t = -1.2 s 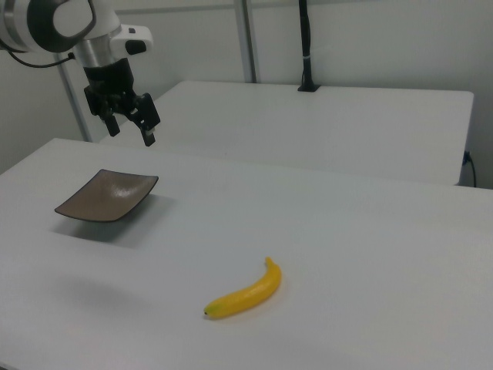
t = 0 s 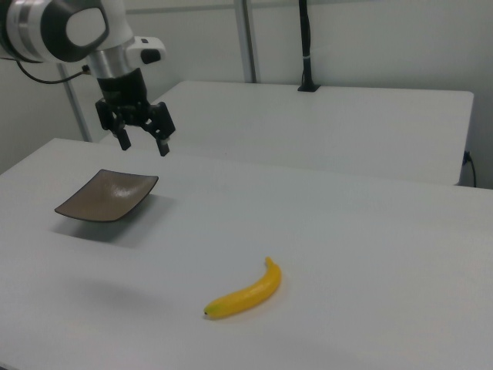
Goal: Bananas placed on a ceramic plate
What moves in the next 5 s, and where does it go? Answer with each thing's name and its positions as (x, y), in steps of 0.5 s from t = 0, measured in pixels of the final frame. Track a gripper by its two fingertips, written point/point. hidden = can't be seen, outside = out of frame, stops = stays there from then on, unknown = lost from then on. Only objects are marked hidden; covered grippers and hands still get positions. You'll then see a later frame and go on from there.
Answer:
yellow banana: (250, 296) (250, 296) (250, 296) (250, 296) (249, 297) (247, 299) (241, 289) (216, 245) (191, 207) (161, 192) (130, 177)
gripper: (166, 155)/(131, 150) (229, 183)/(195, 176) (252, 226)/(219, 215) (266, 270)/(234, 258) (277, 295)/(245, 283) (274, 299)/(251, 290) (269, 299)/(256, 295) (263, 278)/(250, 274) (209, 196)/(196, 193) (151, 165)/(141, 162) (126, 161)/(121, 154)

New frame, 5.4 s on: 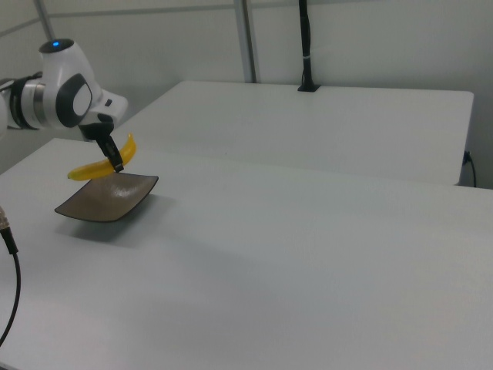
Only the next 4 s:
yellow banana: (107, 166) (107, 177) (107, 189) (109, 198) (111, 203) stops
gripper: (121, 171)/(116, 163) (123, 188)/(118, 180) (120, 200)/(116, 192) (122, 203)/(114, 189) (125, 203)/(112, 185) (120, 167)/(108, 148) (120, 135)/(104, 120) (141, 144)/(110, 138) (150, 167)/(118, 159)

